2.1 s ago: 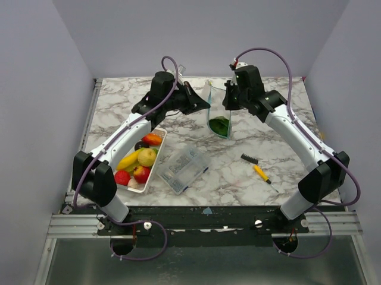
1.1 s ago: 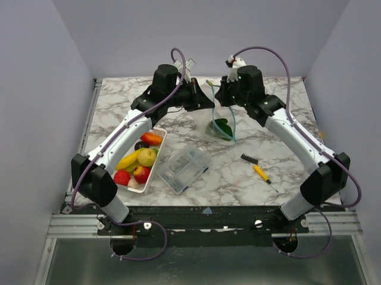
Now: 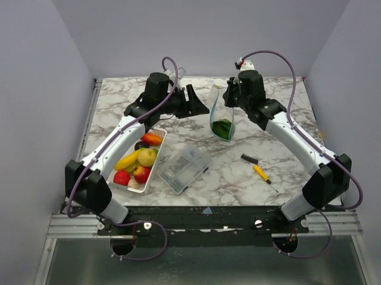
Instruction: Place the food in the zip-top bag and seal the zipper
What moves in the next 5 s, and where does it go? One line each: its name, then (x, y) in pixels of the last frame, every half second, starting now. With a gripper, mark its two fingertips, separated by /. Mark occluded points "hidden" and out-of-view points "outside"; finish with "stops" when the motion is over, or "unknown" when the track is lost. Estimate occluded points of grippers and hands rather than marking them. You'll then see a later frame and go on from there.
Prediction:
clear zip-top bag: (221, 113) (219, 113) (221, 115) (220, 115) (219, 116) (217, 116) (215, 115) (213, 114) (212, 116) (213, 114) (219, 115)
green leafy vegetable: (222, 129) (218, 129) (221, 130) (220, 131) (220, 133) (216, 133) (212, 131) (207, 129) (208, 131) (213, 130) (219, 132)
round yellow fruit: (147, 157) (147, 157) (147, 157) (147, 157) hidden (200, 124) (208, 121) (216, 117) (217, 116) stops
robot's left gripper: (199, 113)/(209, 111) (152, 141)/(171, 142) (137, 156)/(158, 155) (140, 155)/(154, 155) (155, 130)/(168, 130) (207, 122)/(218, 129) (209, 112)/(221, 119) (201, 108)/(221, 110) (175, 125)/(193, 123) (198, 133)/(203, 132) (220, 127)/(220, 127)
robot's right gripper: (224, 95)/(224, 95) (224, 96)/(224, 96) (224, 97)/(224, 97) (224, 98)/(224, 98) (222, 99)/(222, 99) (218, 100)/(218, 100) (217, 99)/(217, 99) (216, 99)/(216, 99) (216, 100)/(216, 100) (215, 98)/(215, 98) (220, 93)/(220, 93)

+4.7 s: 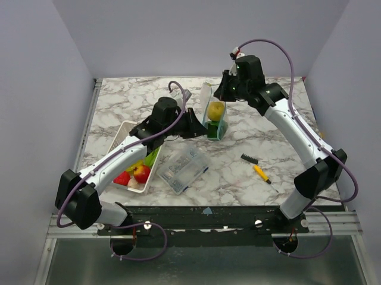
clear zip-top bag: (214, 112) (221, 117) (223, 119) (222, 119) (220, 119) stops
green leafy vegetable: (215, 129) (222, 133) (223, 134) (221, 135) (218, 135) stops
round yellow fruit: (216, 111) (220, 117) (221, 119) (221, 117) (221, 117) (219, 117) (218, 117) (218, 117) (217, 117) stops
red-yellow pomegranate: (142, 174) (142, 174) (142, 174) (142, 174) (142, 174) (142, 174) (142, 174) (142, 174) (147, 157) (167, 133) (217, 130)
robot's left gripper: (208, 132)/(208, 132) (217, 133)/(218, 133) (211, 136)/(218, 134) (174, 131)/(190, 134) (131, 169)/(150, 158) (135, 179)/(148, 164) (136, 181)/(146, 165) (138, 180)/(146, 165) (133, 175)/(141, 162) (160, 128)/(168, 127) (214, 125)/(220, 132)
robot's right gripper: (215, 94)/(215, 94) (220, 99)/(220, 99) (223, 99)/(223, 99) (225, 102)/(225, 102) (225, 102)/(225, 102) (223, 103)/(223, 103) (223, 103)/(223, 103) (223, 103)/(223, 103) (223, 103)/(223, 103) (220, 103)/(220, 103) (219, 103)/(219, 103)

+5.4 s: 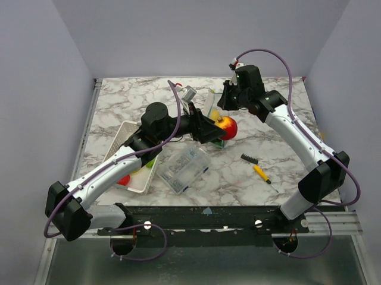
green leafy vegetable: (217, 137) (218, 137) (217, 136) (216, 137) (216, 137) (217, 137) (218, 138) (217, 139) (213, 137) (206, 135) (209, 136)
red-yellow pomegranate: (226, 128) (177, 124) (143, 162) (143, 171) (143, 171) (147, 158) (177, 135) (218, 125) (215, 119) (211, 118) (208, 120)
robot's left gripper: (220, 125)/(226, 131) (170, 124)/(181, 126) (136, 166)/(148, 158) (132, 172)/(148, 158) (136, 174)/(149, 162) (134, 167)/(145, 158) (172, 128)/(180, 129) (212, 120)/(220, 126) (207, 116)/(218, 118) (202, 117)/(217, 116) (194, 115)/(208, 114)

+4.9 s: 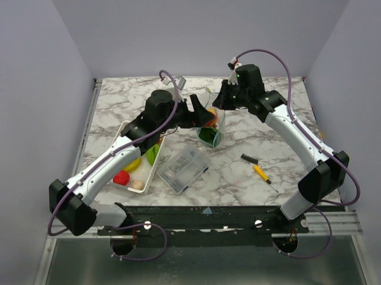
red apple: (122, 178) (122, 178) (122, 178) (123, 177) (126, 176) (136, 160) (168, 143) (194, 131) (208, 119) (212, 121) (213, 121)
robot's left gripper: (198, 116)/(213, 116) (167, 132)/(181, 130) (127, 167)/(145, 156) (113, 180)/(128, 164) (119, 179)/(127, 169) (124, 164)/(134, 155) (162, 141)/(168, 137) (198, 123)/(205, 125) (203, 114)/(213, 115) (196, 112)/(214, 112) (189, 120)/(202, 121)

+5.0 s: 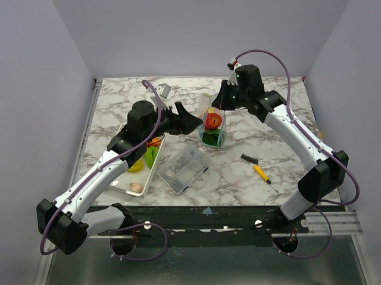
clear zip-top bag: (213, 121) (213, 121) (221, 133) (225, 134) (222, 131) (222, 128) (222, 122) stops
green leafy vegetable: (211, 138) (214, 138) (225, 141) (226, 141) (226, 138) (226, 135) (223, 131) stops
round yellow fruit: (208, 116) (207, 116) (211, 144) (214, 145) (213, 144) (214, 138) (224, 121) stops
red-yellow pomegranate: (207, 123) (205, 122) (213, 140) (215, 140) (212, 139) (213, 136) (220, 126) (218, 126) stops
red apple: (213, 121) (215, 121) (224, 126) (227, 127) (224, 124) (219, 118) (216, 112) stops
robot's left gripper: (189, 120)/(202, 121) (207, 138)/(207, 138) (219, 127)/(219, 127) (219, 126)/(219, 126) (220, 126)/(220, 126) (221, 126)/(223, 124) (196, 130)/(206, 128) (145, 147)/(158, 142) (136, 161)/(148, 155) (127, 174)/(136, 160) (131, 170)/(136, 158)
robot's right gripper: (212, 104)/(212, 104) (214, 101)/(214, 101) (216, 100)/(227, 99) (235, 103)/(252, 103) (236, 116)/(248, 117) (235, 106)/(235, 106) (229, 105)/(229, 105) stops

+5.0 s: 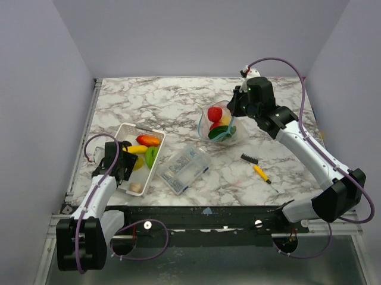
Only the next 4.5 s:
clear zip-top bag: (222, 122) (221, 123) (217, 126) stops
green leafy vegetable: (222, 133) (221, 134) (219, 138) stops
round yellow fruit: (224, 122) (221, 124) (212, 129) hidden hidden hidden hidden hidden hidden hidden
red-yellow pomegranate: (217, 128) (215, 130) (210, 136) (210, 137) hidden hidden hidden hidden hidden hidden
red apple: (215, 114) (212, 116) (206, 121) (208, 120) (209, 120) (208, 121) stops
yellow starfruit: (135, 163) (138, 156) (181, 133) (215, 125) (217, 122) (215, 124) (211, 130) stops
yellow banana: (132, 151) (133, 153) (136, 168) (135, 169) (135, 169) (135, 168) stops
robot's left gripper: (131, 170)/(136, 158) (134, 163)/(139, 153) (180, 136)/(185, 134) (213, 131)/(217, 126) (214, 129)/(218, 117) (207, 130)/(214, 117) (176, 125)/(188, 120) (128, 155)/(146, 145) (128, 180)/(144, 166) (130, 187)/(144, 174)
robot's right gripper: (229, 105)/(229, 105) (227, 105)/(227, 105) (222, 106)/(222, 106) (220, 107)/(220, 107) stops

